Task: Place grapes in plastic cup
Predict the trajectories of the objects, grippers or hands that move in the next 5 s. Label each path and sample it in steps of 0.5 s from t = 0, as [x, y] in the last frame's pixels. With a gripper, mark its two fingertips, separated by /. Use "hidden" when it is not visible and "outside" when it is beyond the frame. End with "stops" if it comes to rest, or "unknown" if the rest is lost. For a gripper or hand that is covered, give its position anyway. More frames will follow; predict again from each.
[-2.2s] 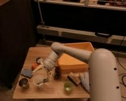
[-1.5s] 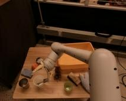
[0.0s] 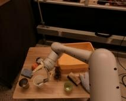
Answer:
white cup with dark band: [39, 82] [39, 81] [46, 89] [47, 92] stops
metal fork: [43, 82] [43, 82] [57, 91] [62, 94] stops
robot's right gripper: [34, 76]/[47, 82] [31, 76]/[46, 79] [35, 65]/[53, 67] [43, 62]/[61, 62] [43, 62]/[61, 62] [43, 64]/[60, 64] [43, 64]/[60, 64] [42, 63]/[58, 61] [42, 63]/[58, 61] [42, 69]/[58, 68] [47, 71]/[62, 71]

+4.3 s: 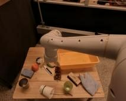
bunch of dark grapes: [57, 73] [57, 73] [57, 73] [57, 73] [57, 73] [57, 72] [57, 71] [58, 69] [61, 65] [64, 69] [67, 81]
robot's right gripper: [42, 67]/[58, 65] [45, 71]/[60, 70] [50, 71]/[63, 72] [51, 72]/[64, 73] [49, 74]/[62, 75] [52, 76]/[58, 76] [55, 74]/[56, 74] [57, 67]/[58, 67] [61, 63]/[62, 63] [64, 67]/[66, 67] [66, 81]/[67, 81]

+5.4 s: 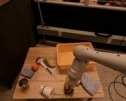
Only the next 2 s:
bunch of dark grapes: [69, 91] [70, 89] [70, 86] [70, 86] [69, 87]
robot's right gripper: [68, 87]/[69, 88] [70, 85]/[71, 85] [70, 83]/[71, 83] [70, 82]/[71, 83] [67, 82]/[73, 84]

